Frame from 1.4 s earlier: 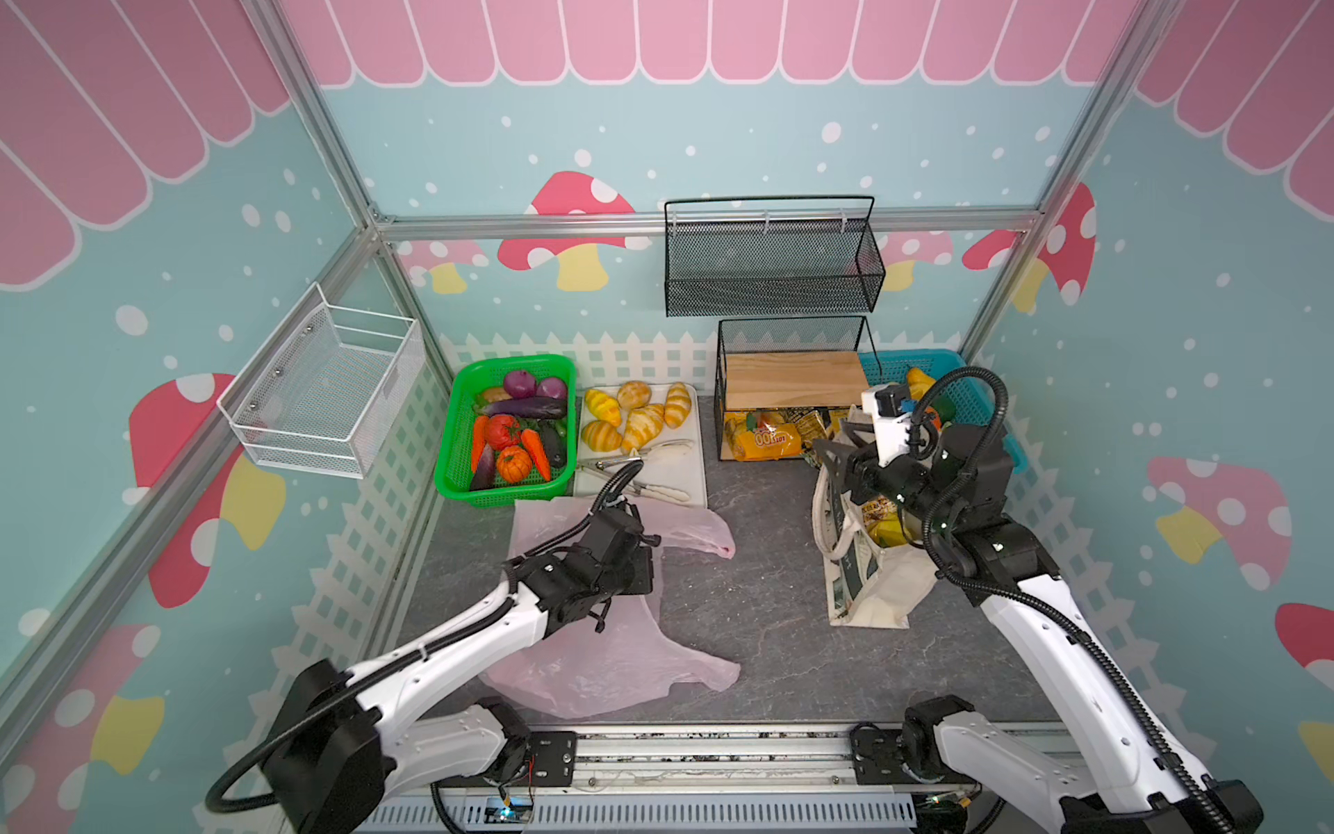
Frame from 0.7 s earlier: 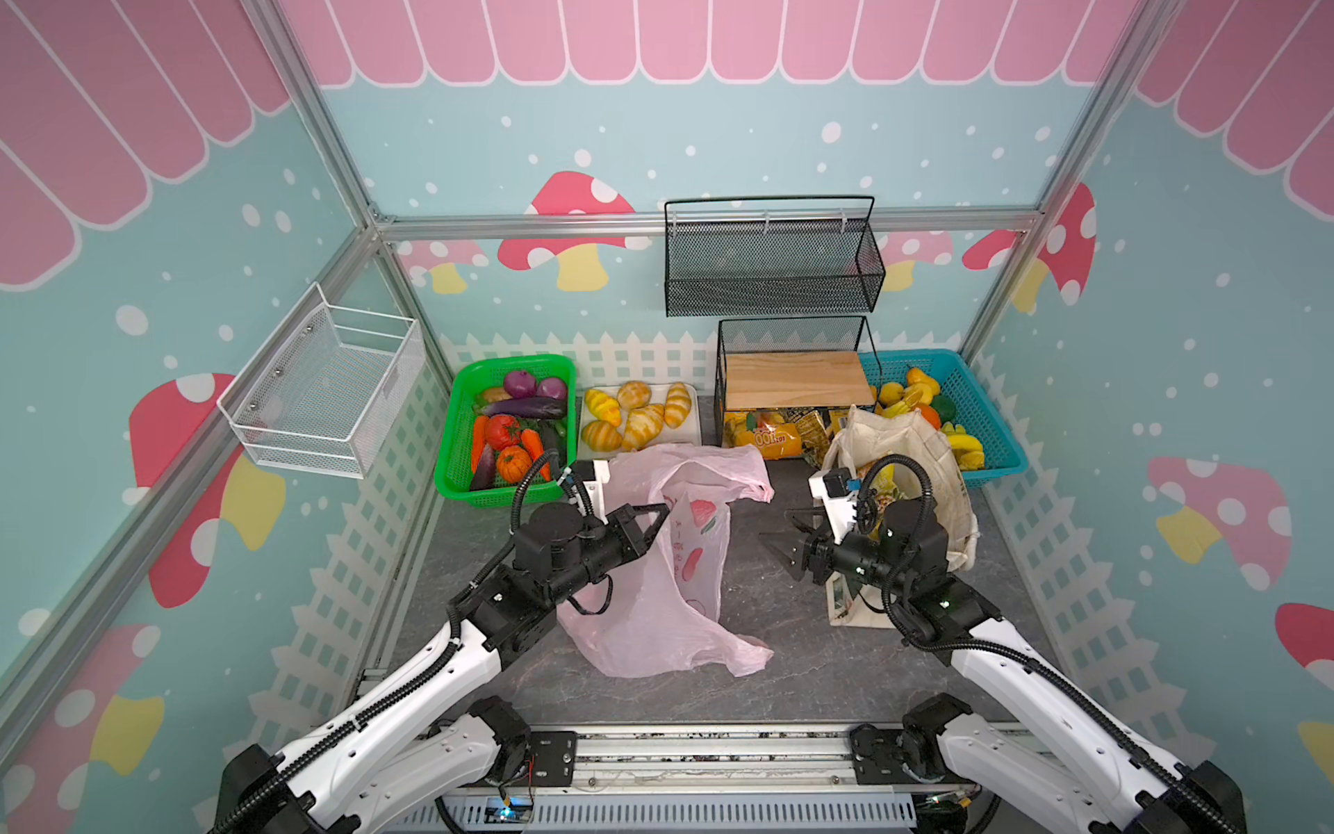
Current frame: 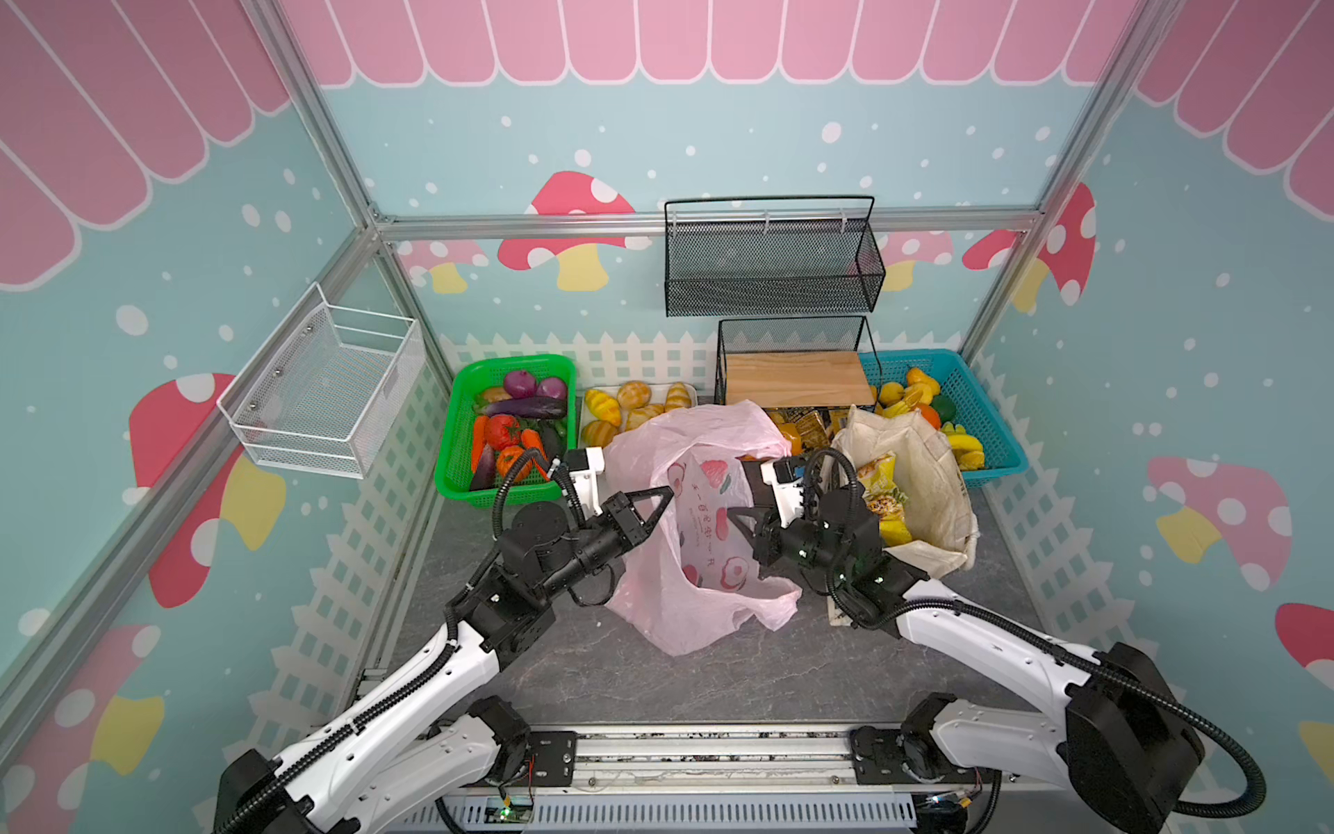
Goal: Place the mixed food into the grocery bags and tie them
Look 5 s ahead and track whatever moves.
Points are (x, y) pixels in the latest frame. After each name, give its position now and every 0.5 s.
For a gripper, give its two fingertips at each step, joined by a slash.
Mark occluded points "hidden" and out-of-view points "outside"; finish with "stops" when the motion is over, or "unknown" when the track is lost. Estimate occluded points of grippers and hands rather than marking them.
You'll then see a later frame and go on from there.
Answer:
pink plastic bag: (696, 525) (707, 530) (718, 534) (727, 539) (741, 549) (750, 553) (743, 538) (739, 526) stops
robot's left gripper: (670, 491)/(670, 491) (654, 522)/(654, 522) (637, 539)/(668, 540) (608, 500)/(657, 506) (634, 480)/(675, 505) (698, 505)/(698, 505) (649, 488)/(670, 486) (603, 484)/(637, 488) (504, 452)/(548, 433) (488, 475)/(532, 461) (500, 470)/(529, 461)
robot's right gripper: (728, 511)/(731, 509) (778, 465)/(779, 464) (750, 499)/(751, 498) (745, 502)/(746, 502) (748, 503)/(749, 502) (782, 492)/(783, 491) (772, 479)/(773, 479) (757, 472)/(758, 472) stops

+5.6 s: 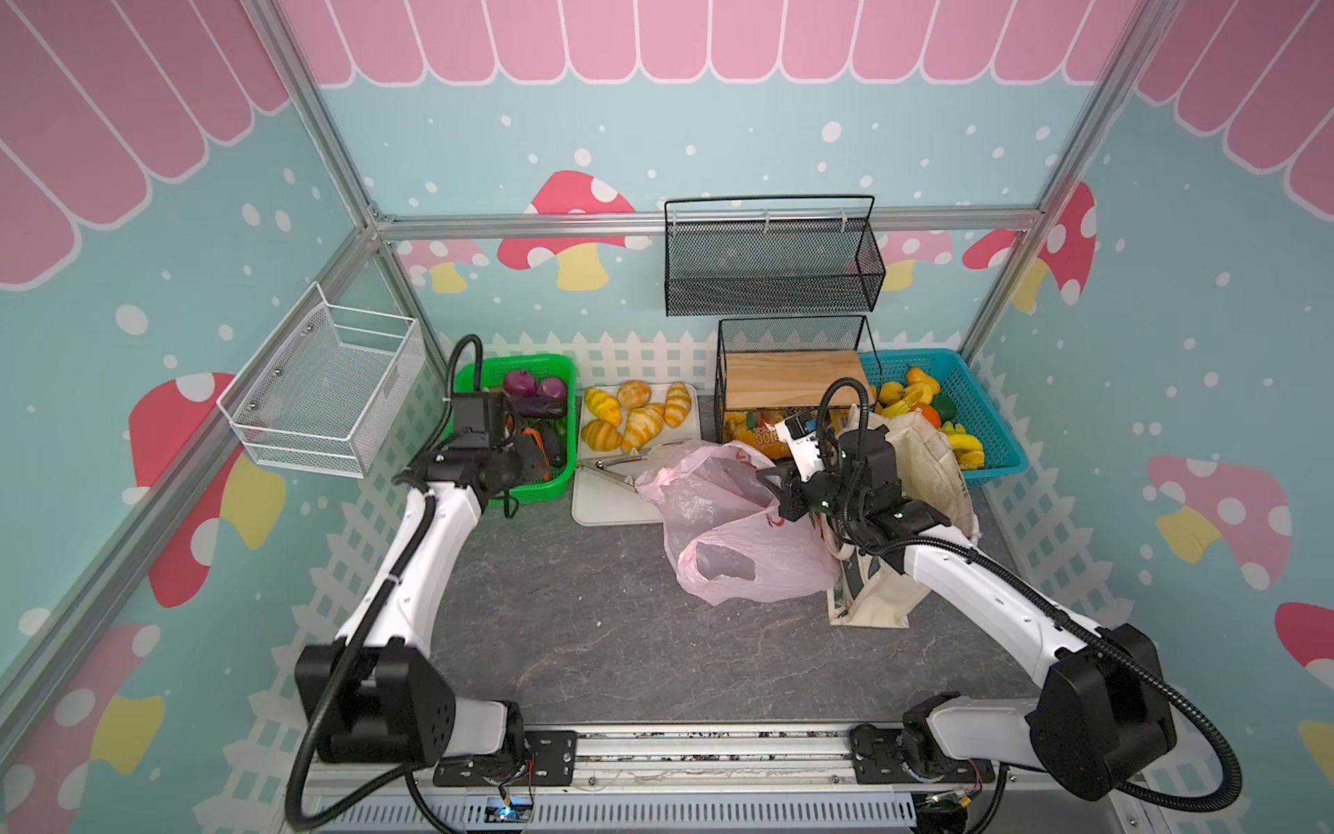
small orange pumpkin: hidden (652, 555) (727, 513) hidden hidden hidden hidden hidden hidden hidden hidden
robot's left gripper: (509, 470)/(539, 457) (643, 561)/(667, 562) (713, 523)/(741, 525) (720, 519)/(759, 522) (677, 521)/(713, 531) (538, 459)/(580, 443) (499, 438)/(541, 431) (481, 423)/(522, 417) (480, 427)/(518, 421) (477, 436)/(517, 429) (485, 443)/(515, 436)

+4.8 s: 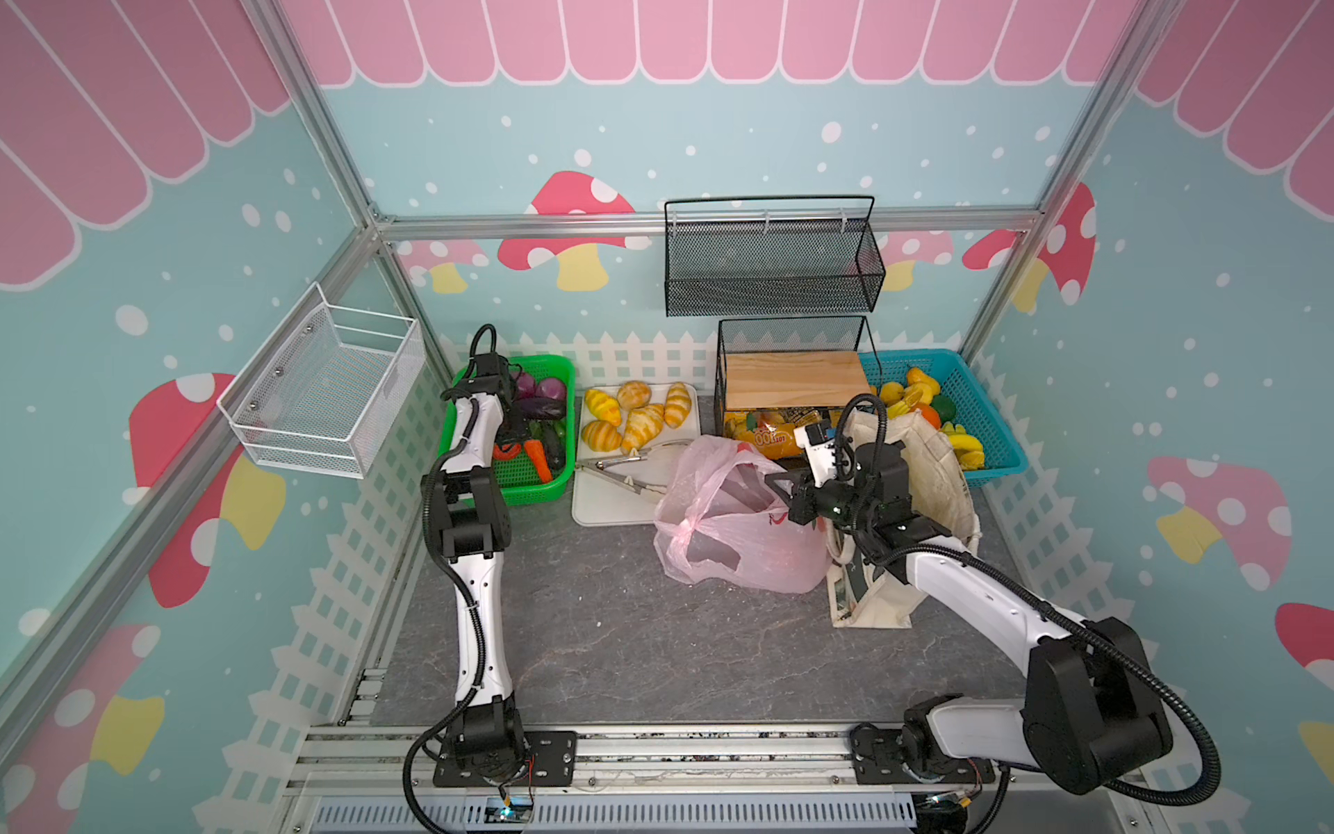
red tomato: (504, 446) (504, 423) (570, 476) (659, 573) (710, 525) (725, 528) (737, 534) (748, 540) stops
robot's left gripper: (481, 445)/(516, 436) (483, 419)/(512, 411) (546, 460)/(577, 452) (639, 565)/(668, 560) (693, 506)/(720, 503) (725, 511)/(756, 512) (722, 519)/(763, 524) (654, 535)/(692, 544) (536, 451)/(576, 433) (505, 461)/(536, 446) (515, 471)/(540, 460)

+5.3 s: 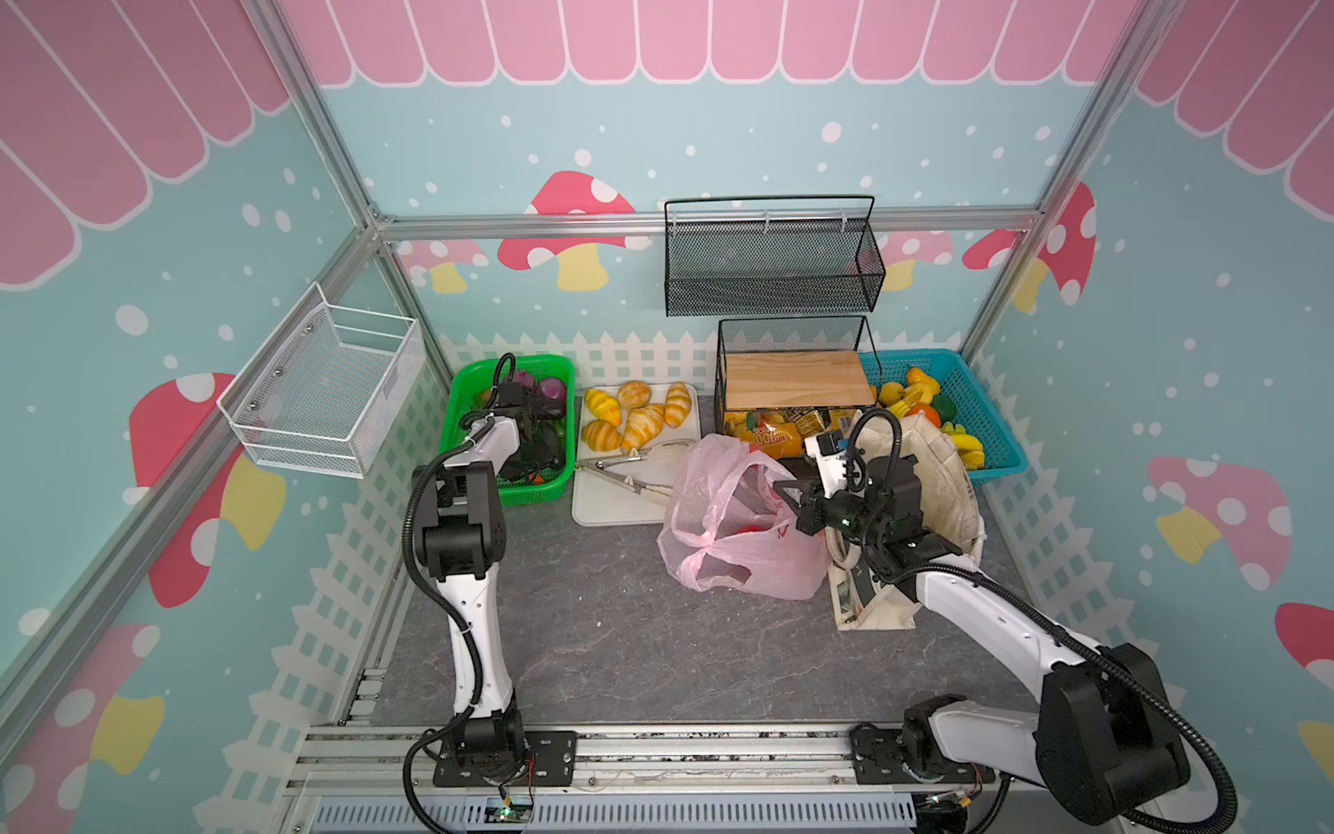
orange carrot with green top: (527, 465) (533, 458) (606, 542) (651, 593) (690, 578) (723, 500) hidden (748, 494) stops
robot's left gripper: (520, 473)/(536, 466) (511, 448)/(522, 443) (600, 519)/(613, 516) (655, 596)/(668, 599) (695, 563)/(706, 571) (715, 502)/(726, 511) (727, 491)/(750, 500) (703, 521)/(731, 534) (624, 522)/(656, 526) (519, 427)/(551, 416) (473, 452)/(505, 449)

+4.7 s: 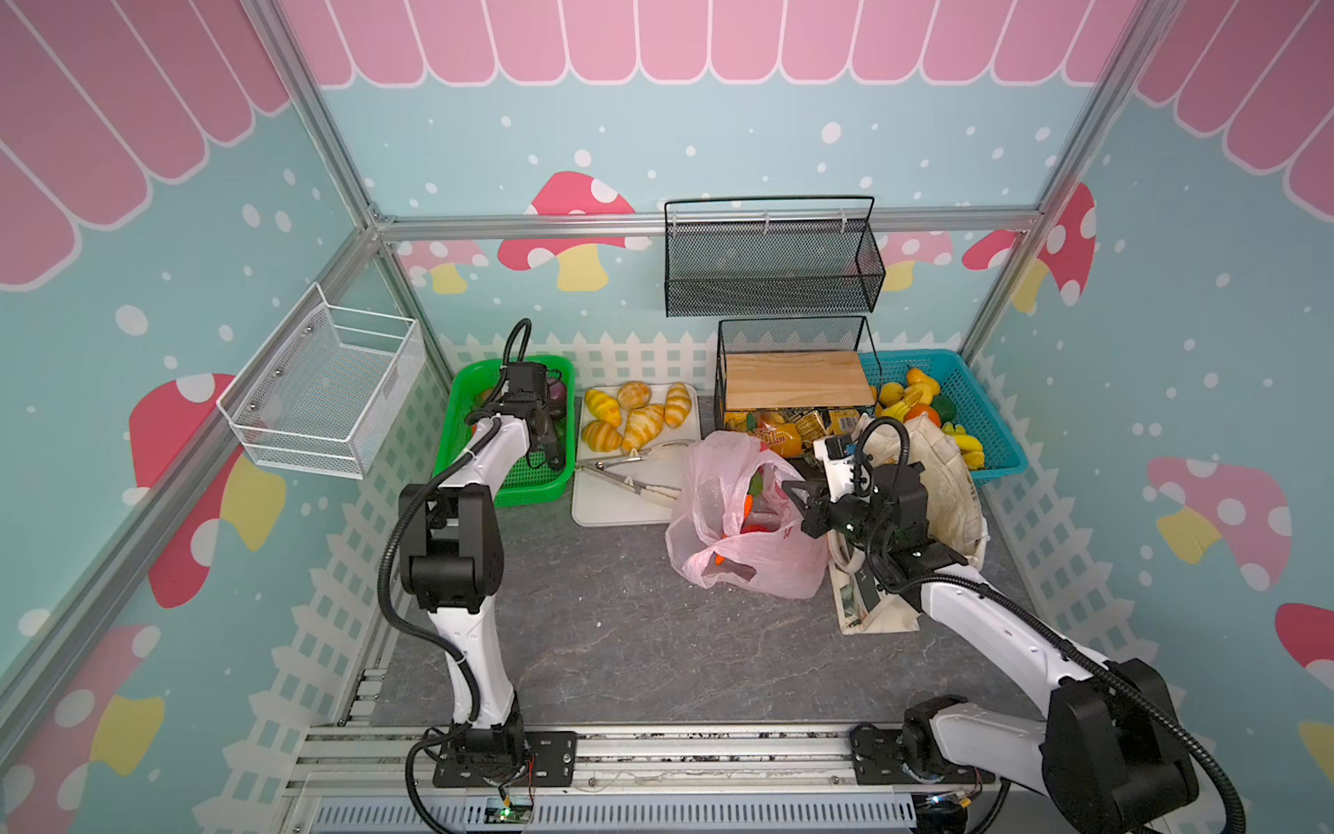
orange carrot with green top: (746, 500) (746, 500) (746, 500) (746, 500) (746, 500) (746, 500) (747, 501) (745, 509) (738, 528) hidden (747, 508)
small dark purple eggplant: hidden hidden (488, 469) (491, 469) (532, 489) (586, 528) (663, 600) (708, 543) (722, 528) (725, 534) hidden
robot's left gripper: (502, 434)/(534, 427) (467, 464)/(499, 463) (464, 474)/(495, 473) (481, 476)/(500, 475) (504, 438)/(522, 437) (592, 510)/(610, 509) (664, 588)/(680, 595) (724, 519)/(738, 530) (730, 494)/(749, 506) (718, 516)/(746, 533) (650, 552)/(681, 560)

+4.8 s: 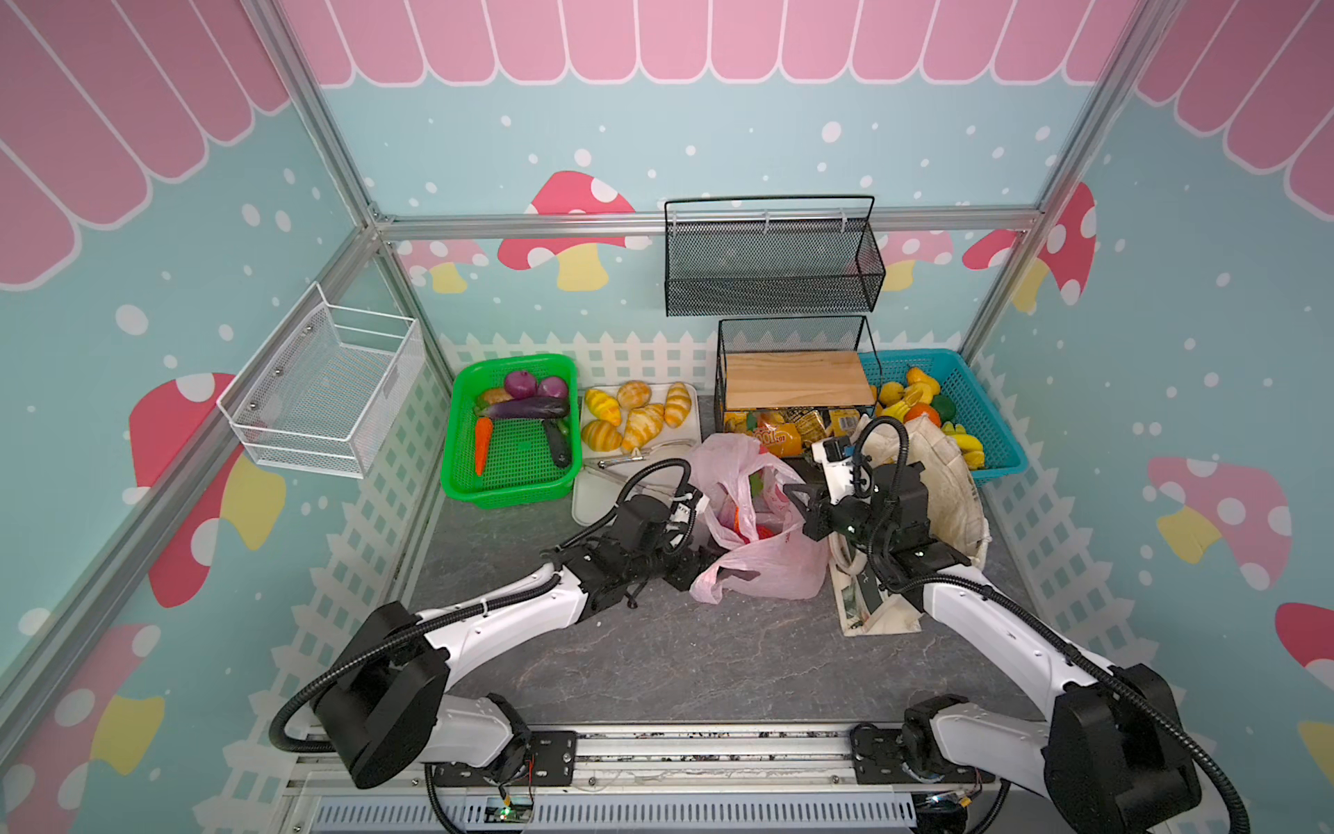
pink plastic bag: (753, 521) (751, 521) (748, 514) (731, 522) (716, 534) (705, 542) (701, 544) (698, 545) (694, 550) stops
red tomato: (759, 538) (759, 538) (746, 552) hidden hidden (725, 596) hidden hidden (725, 592) stops
orange carrot with green top: (746, 509) (748, 507) hidden hidden hidden (682, 578) hidden hidden (673, 563) (673, 563) hidden
small dark purple eggplant: hidden hidden (719, 525) (717, 548) (710, 564) (701, 567) (697, 565) stops
robot's left gripper: (694, 541)/(721, 558) (662, 561)/(687, 562) (700, 538)/(700, 538) (722, 562)/(722, 562) (700, 588)/(716, 601) (629, 493)/(672, 531) (687, 458)/(712, 502) (701, 473)/(701, 473) (669, 474)/(669, 474) stops
robot's right gripper: (785, 487)/(786, 487) (785, 486)/(786, 486) (789, 480)/(790, 480) (783, 443)/(784, 443) (708, 466)/(709, 465) (702, 462)/(702, 461) (698, 462)/(699, 461) (707, 447)/(719, 433) (759, 473)/(785, 438) (752, 587)/(755, 526) (751, 635)/(744, 572)

